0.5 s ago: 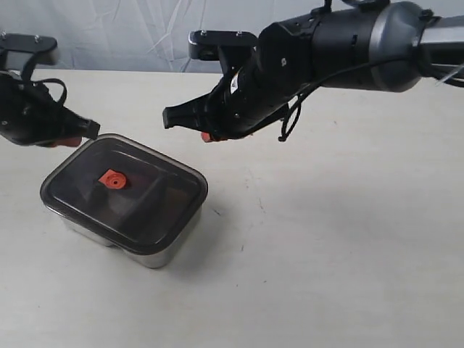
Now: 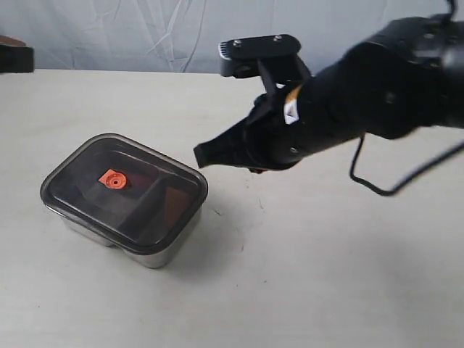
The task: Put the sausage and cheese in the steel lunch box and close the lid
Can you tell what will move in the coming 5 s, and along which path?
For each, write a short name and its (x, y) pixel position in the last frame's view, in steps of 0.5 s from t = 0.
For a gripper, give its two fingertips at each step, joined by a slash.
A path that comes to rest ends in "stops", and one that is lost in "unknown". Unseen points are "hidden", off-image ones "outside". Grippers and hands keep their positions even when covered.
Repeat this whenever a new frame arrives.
robot's left gripper: (16, 48)/(17, 48) outside outside outside outside outside outside outside outside outside outside
robot's right gripper: (239, 156)/(239, 156) (297, 192)/(297, 192) (333, 228)/(333, 228) outside outside outside outside stops

